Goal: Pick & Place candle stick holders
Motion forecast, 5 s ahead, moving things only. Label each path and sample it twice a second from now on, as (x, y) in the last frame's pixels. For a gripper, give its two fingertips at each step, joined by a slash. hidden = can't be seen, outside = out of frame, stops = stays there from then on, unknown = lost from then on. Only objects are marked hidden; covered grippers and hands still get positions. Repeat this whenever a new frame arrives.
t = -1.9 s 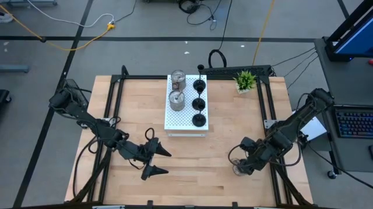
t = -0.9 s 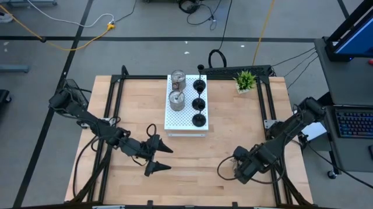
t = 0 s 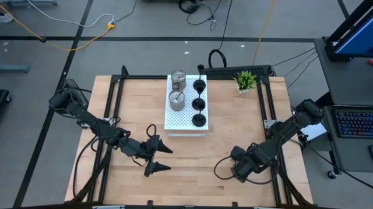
robot's right gripper: (241, 170)/(249, 157) (241, 171)/(249, 158) (241, 172)/(250, 159) (242, 172)/(250, 159) (239, 174)/(247, 161) (234, 178)/(240, 165) (235, 179)/(239, 164) (235, 179)/(239, 165) (236, 179)/(240, 164) (236, 178)/(240, 164) (238, 175)/(242, 163)

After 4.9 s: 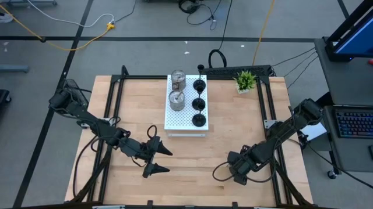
robot's right gripper: (238, 176)/(242, 163) (238, 175)/(242, 162) (238, 174)/(242, 162) (239, 173)/(244, 159) (243, 177)/(249, 164) (240, 174)/(246, 161) (237, 173)/(243, 160) (234, 170)/(241, 158) (230, 166)/(236, 153) stops

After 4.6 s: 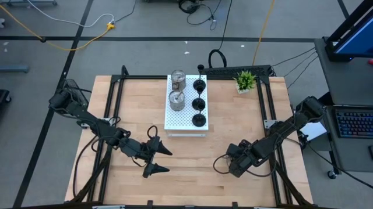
clear glass candle holder: (234, 161) (234, 161) (234, 161) (236, 162) (238, 163) (240, 164) (240, 164) (241, 163) (241, 162) (236, 162) (224, 159)
robot's right gripper: (230, 167)/(237, 154) (231, 166)/(236, 154) (232, 167)/(237, 156) (233, 169)/(239, 156) (234, 171)/(240, 158) (237, 169)/(242, 156) (238, 170)/(243, 156) (239, 168)/(244, 155) (239, 167)/(244, 155) (236, 168)/(241, 156) (219, 165)/(222, 151)

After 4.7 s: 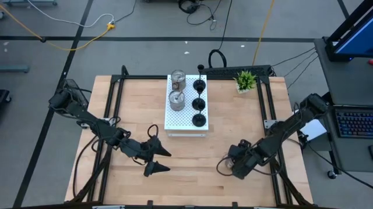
clear glass candle holder: (233, 161) (218, 158) (203, 155) (191, 153) (191, 155) (191, 158) (192, 161) (192, 161) (192, 160) (191, 158) (191, 157)
robot's left gripper: (172, 156)/(170, 170) (174, 152)/(173, 166) (177, 143)/(176, 160) (181, 142)/(182, 161) (189, 144)/(190, 163) (192, 150)/(192, 167) (192, 155)/(190, 173) (191, 155)/(189, 173) (192, 153)/(190, 170) stops
robot's right gripper: (231, 168)/(235, 155) (210, 162)/(212, 147) (195, 161)/(197, 146) (189, 161)/(191, 145) stops

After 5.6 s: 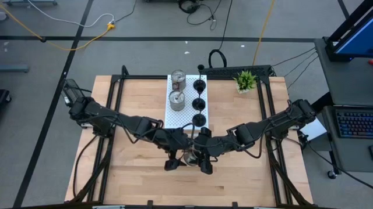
clear glass candle holder: (191, 157) (191, 157) (191, 158) (193, 159) (194, 157) (195, 156) (197, 154) (199, 153) (199, 150) (189, 138) (175, 123)
robot's left gripper: (189, 148)/(186, 165) (192, 146)/(189, 164) (199, 152)/(196, 169) (201, 154)/(199, 171) (201, 153)/(200, 169) (201, 152)/(200, 168) (200, 151)/(199, 167) (199, 152)/(198, 168) (199, 151)/(199, 167) (189, 130)/(194, 146) (172, 120)/(181, 133)
robot's right gripper: (189, 161)/(191, 146) (189, 161)/(190, 146) (189, 162)/(190, 147) (189, 162)/(190, 147) (188, 163)/(189, 147) (191, 163)/(191, 148) (191, 164)/(191, 148) (191, 163)/(191, 148) (194, 157)/(194, 140) (211, 153)/(210, 134) (216, 153)/(215, 135)

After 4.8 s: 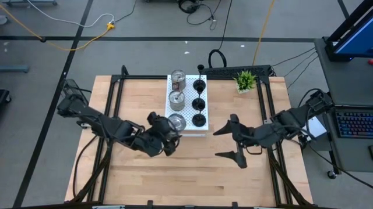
clear glass candle holder: (175, 125) (174, 120) (175, 117) stops
robot's left gripper: (174, 120)/(182, 134) (176, 117)/(185, 127) (174, 114)/(183, 123) (177, 111)/(187, 119) (179, 110)/(189, 119) (178, 109)/(189, 119) (175, 105)/(187, 114) (174, 101)/(185, 113) (157, 96)/(166, 111) (149, 102)/(156, 118) (151, 110)/(157, 122)
robot's right gripper: (215, 154)/(214, 135) (219, 148)/(219, 131) (230, 142)/(229, 127) (238, 138)/(235, 123) stops

